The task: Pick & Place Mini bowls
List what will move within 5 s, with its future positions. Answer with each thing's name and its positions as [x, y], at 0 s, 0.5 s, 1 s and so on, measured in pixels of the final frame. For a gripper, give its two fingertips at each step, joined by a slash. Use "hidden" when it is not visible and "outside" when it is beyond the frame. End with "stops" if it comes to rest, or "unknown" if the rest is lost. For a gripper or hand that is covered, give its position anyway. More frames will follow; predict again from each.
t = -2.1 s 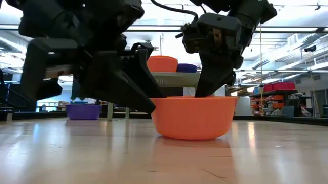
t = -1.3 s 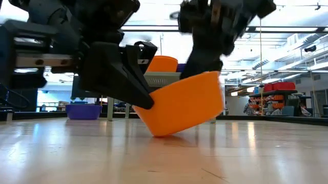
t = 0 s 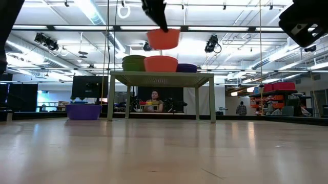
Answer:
orange mini bowl: [163, 39] [159, 53] [159, 60] stops
purple mini bowl: [84, 112] [84, 112] [84, 112] [84, 112] [84, 112] [84, 112] [84, 112] [84, 112] [80, 111] [63, 103] [71, 65]
robot's left gripper: [167, 30]/[167, 30] [161, 52]/[162, 52] [163, 51]/[164, 51] [144, 33]/[144, 31] [105, 10]/[103, 6] [80, 65]/[77, 65] [89, 91]/[90, 93] [85, 105]/[86, 108] [83, 110]/[83, 111] [61, 101]/[61, 100] [49, 37]/[48, 36]
robot's right gripper: [296, 3]/[284, 18] [301, 2]/[287, 17] outside/[288, 15] [303, 5]/[289, 20] [304, 5]/[289, 19] [301, 1]/[287, 16] [287, 4]/[276, 18] [292, 6]/[279, 20] [294, 5]/[281, 19] [295, 4]/[282, 19] outside

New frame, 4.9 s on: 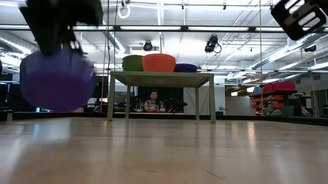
purple mini bowl: [58, 80] [124, 3] [140, 7] [158, 13] [196, 27] [236, 27] [187, 30] [181, 50] [184, 58] [184, 61] [186, 66]
robot's left gripper: [47, 59]/[47, 58] outside outside outside outside [129, 35]/[110, 19] [142, 41]/[131, 31] stops
robot's right gripper: outside outside outside outside outside [245, 5]/[245, 6] [178, 16]/[178, 16] [176, 50]/[176, 50] [176, 54]/[177, 54] [177, 57]/[177, 57] [177, 59]/[178, 60]

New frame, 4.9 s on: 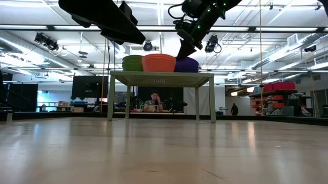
robot's left gripper: [142, 39]/[130, 29] [141, 39]/[130, 29] [137, 38]/[125, 26] [141, 41]/[131, 30] [148, 43]/[144, 37] [154, 50]/[153, 50] [134, 40]/[134, 39] [96, 21]/[96, 20] [83, 28]/[83, 28] [86, 46]/[86, 45] [86, 46]/[85, 46]
robot's right gripper: [177, 60]/[178, 60] [180, 50]/[183, 51] [232, 24]/[227, 32] [262, 17]/[254, 27] [269, 24]/[262, 29] [268, 37]/[267, 37] [271, 38]/[271, 38] [268, 37]/[267, 38] stops

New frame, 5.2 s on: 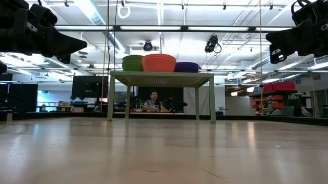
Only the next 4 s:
robot's right gripper: [268, 37]/[267, 37] [261, 42]/[260, 42] [256, 47]/[256, 47] stops

